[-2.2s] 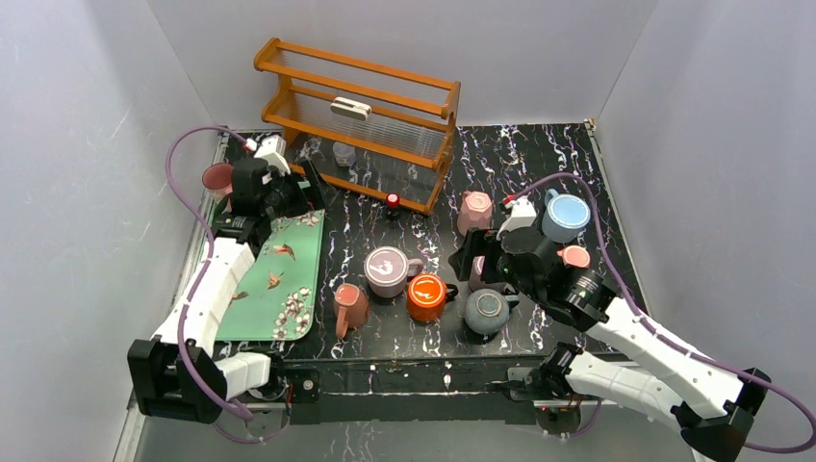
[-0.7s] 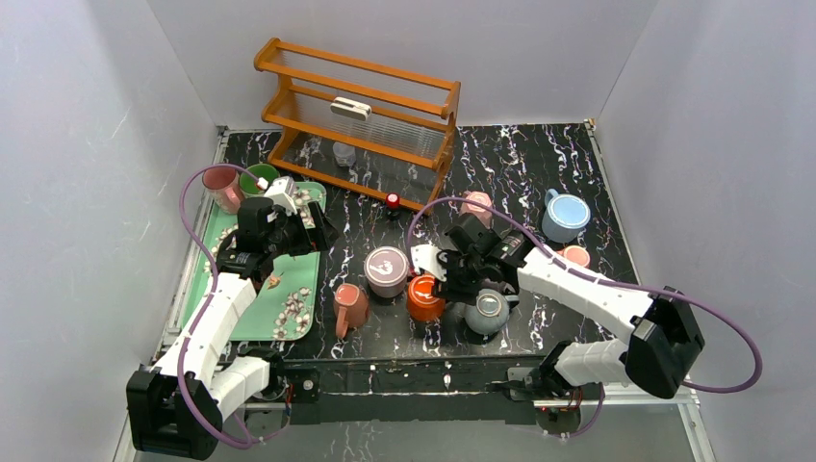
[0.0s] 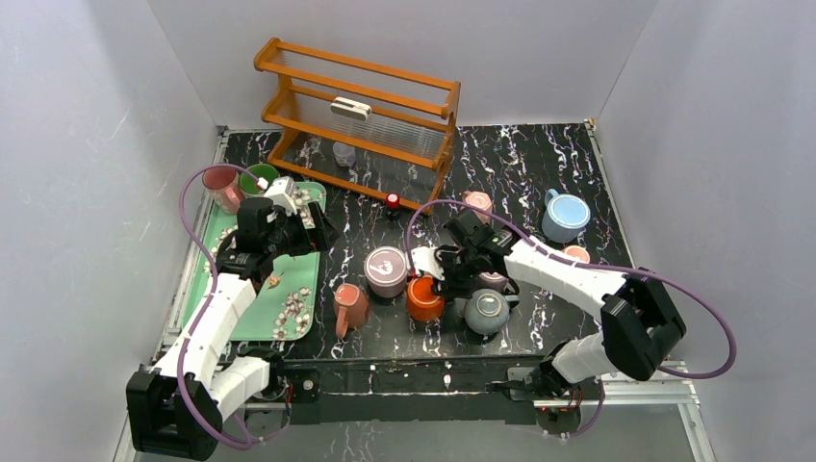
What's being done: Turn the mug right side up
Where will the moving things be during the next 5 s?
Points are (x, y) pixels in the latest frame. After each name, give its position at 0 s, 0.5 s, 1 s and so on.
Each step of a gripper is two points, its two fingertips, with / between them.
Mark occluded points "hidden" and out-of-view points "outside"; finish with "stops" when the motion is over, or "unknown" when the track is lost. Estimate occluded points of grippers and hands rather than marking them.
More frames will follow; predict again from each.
orange mug: (426, 297) (423, 299) (421, 300) (419, 300) (417, 300) (416, 300) (417, 296) (410, 280) (398, 235) (391, 192) (382, 174)
robot's left gripper: (312, 238)/(341, 233) (312, 238)/(341, 233) (311, 238)/(340, 232) (311, 238)/(340, 232) (311, 238)/(340, 232) (311, 237)/(340, 232) (311, 237)/(340, 232) (314, 225)/(341, 219) (320, 207)/(344, 200) (338, 211)/(350, 205) (359, 210)/(359, 204)
robot's right gripper: (445, 299)/(443, 279) (443, 302)/(440, 285) (442, 299)/(441, 292) (441, 301)/(439, 293) (440, 301)/(439, 294) (435, 302)/(435, 296) (437, 300)/(437, 295) (435, 291)/(435, 285) (409, 251)/(412, 247) (403, 209)/(407, 207) (390, 198)/(392, 196)

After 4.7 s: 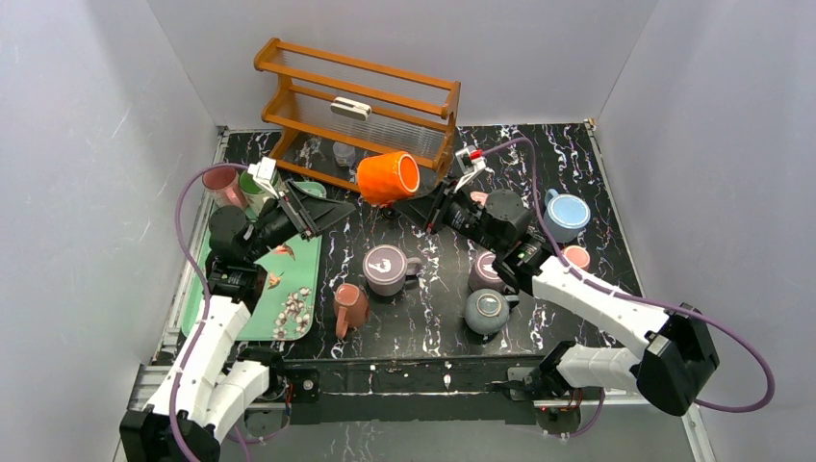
orange mug: (388, 179) (376, 170) (372, 171) (372, 171) (372, 169) (365, 168) (337, 176) (318, 197) (309, 197) stops
robot's left gripper: (349, 212)/(353, 206) (370, 212)/(370, 208) (383, 212)/(384, 211) (384, 208)/(384, 208) (382, 207)/(383, 208) (374, 201)/(375, 201) (342, 203)/(346, 203) (316, 211)/(319, 211) (304, 212)/(308, 213) stops
robot's right gripper: (395, 202)/(398, 201) (384, 195)/(386, 194) (380, 199)/(381, 198) (380, 198)/(381, 196) (388, 204)/(393, 198) (409, 209)/(422, 190) (436, 218)/(455, 202) (448, 225)/(472, 211) (456, 230)/(480, 215) stops

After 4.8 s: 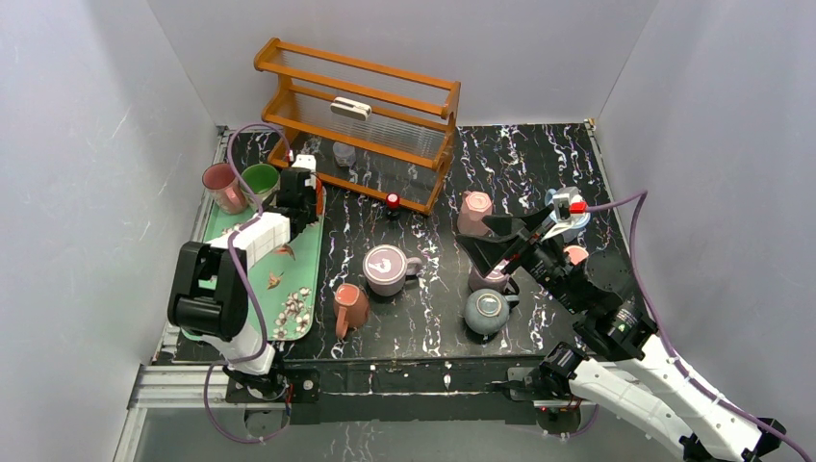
robot's left gripper: (304, 210)/(307, 210) (303, 207)/(306, 207) (299, 207)/(312, 207) (294, 194)/(325, 192) (304, 207)/(337, 205) (312, 238)/(343, 234) stops
robot's right gripper: (457, 234)/(482, 218) (456, 235)/(481, 219) (457, 235)/(485, 226) (465, 234)/(499, 236) (442, 259)/(472, 257) (418, 280)/(441, 263) (409, 272)/(417, 251) (409, 279)/(411, 258) (408, 281)/(407, 262) stops

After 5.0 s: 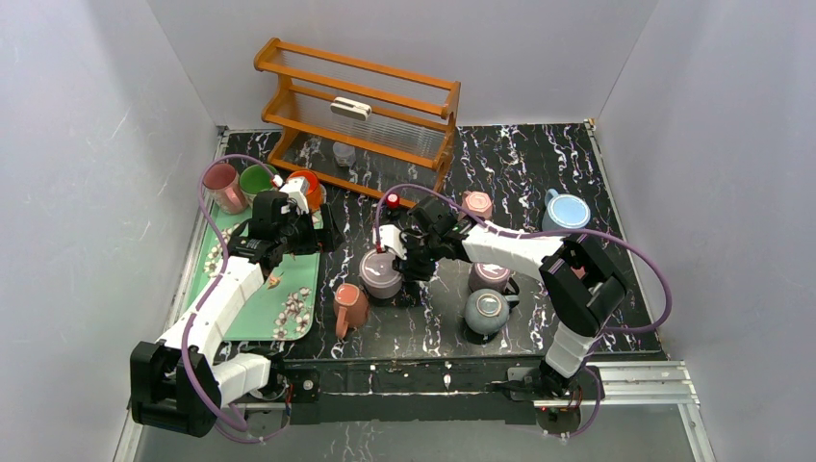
large lilac mug: (381, 273) (381, 274) (392, 262) (400, 248) (399, 223) (391, 184) (378, 162) (364, 160) (358, 162) (363, 158) (368, 155)
robot's left gripper: (314, 242)/(345, 238) (314, 241)/(344, 238) (317, 243)/(347, 238) (325, 224)/(351, 219) (341, 214)/(357, 215) (355, 218)/(359, 214) (362, 212)/(363, 209) (378, 211)/(376, 211) (384, 206)/(380, 210) (385, 203)/(383, 205) (387, 198)/(385, 199)
robot's right gripper: (404, 281)/(405, 268) (403, 278)/(403, 272) (415, 276)/(417, 269) (419, 265)/(422, 259) (414, 246)/(418, 242) (404, 210)/(408, 207) (393, 187)/(397, 184) (380, 188)/(383, 185) stops

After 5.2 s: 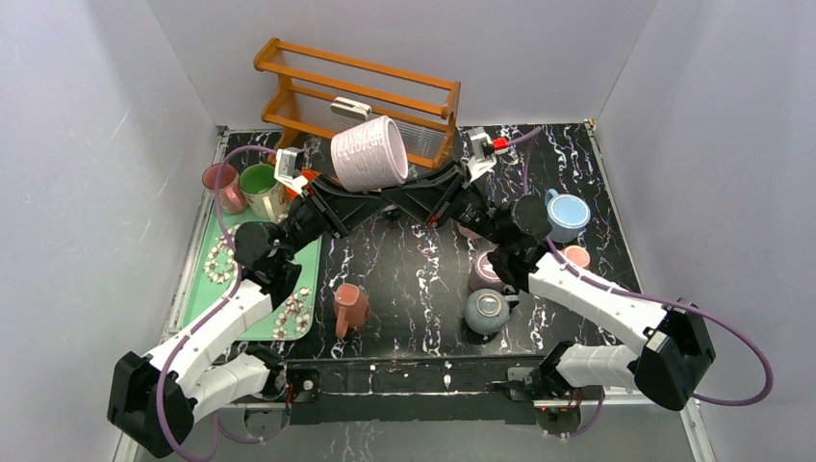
large lilac mug: (370, 154) (369, 161) (356, 161) (321, 174) (277, 197) (271, 223) (263, 239) (249, 236) (237, 231) (231, 230) (224, 231)
robot's left gripper: (387, 198)/(386, 199) (380, 205)/(380, 206) (369, 196)/(370, 197) (334, 199)/(337, 198) (291, 219)/(295, 217) (285, 241)/(288, 238) (269, 252)/(272, 249) (251, 248)/(254, 245) (244, 242)/(247, 238) (239, 240)/(242, 237) (235, 242)/(237, 239)
robot's right gripper: (385, 192)/(385, 188) (388, 208)/(392, 197) (406, 218)/(416, 192) (420, 219)/(437, 198) (422, 217)/(443, 201) (430, 221)/(451, 204) (434, 225)/(456, 205) (444, 227)/(466, 204) (446, 229)/(468, 206) (444, 229)/(466, 207) (438, 231)/(459, 211)

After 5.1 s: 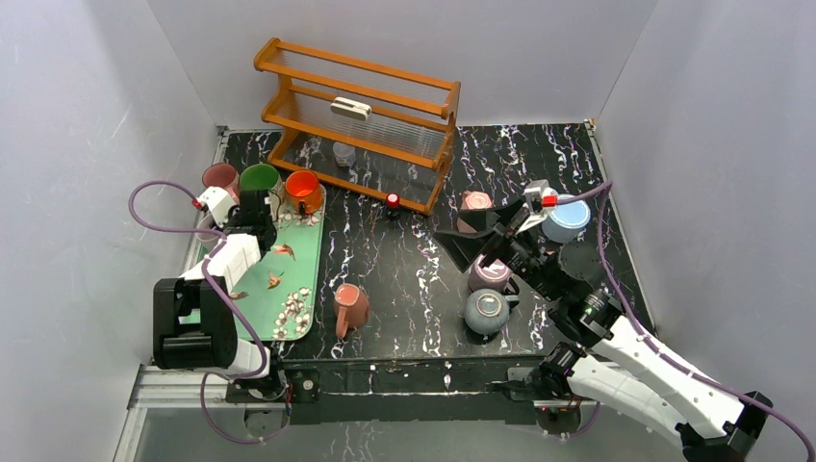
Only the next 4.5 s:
terracotta mug: (351, 308) (351, 308) (351, 308) (351, 308) (351, 308) (351, 308) (351, 308) (359, 298) (367, 289) (365, 289)
robot's left gripper: (233, 242)/(236, 238) (234, 241)/(244, 229) (240, 226)/(263, 202) (276, 244)/(299, 227) (286, 254)/(311, 240) (288, 255)/(313, 243) stops
robot's right gripper: (437, 231)/(459, 212) (437, 230)/(468, 225) (434, 267)/(467, 264) (408, 276)/(433, 280) (381, 295)/(403, 303) (345, 309)/(368, 314) (338, 320)/(360, 322) (355, 308)/(377, 306) (372, 308)/(391, 306) (362, 302)/(379, 295)

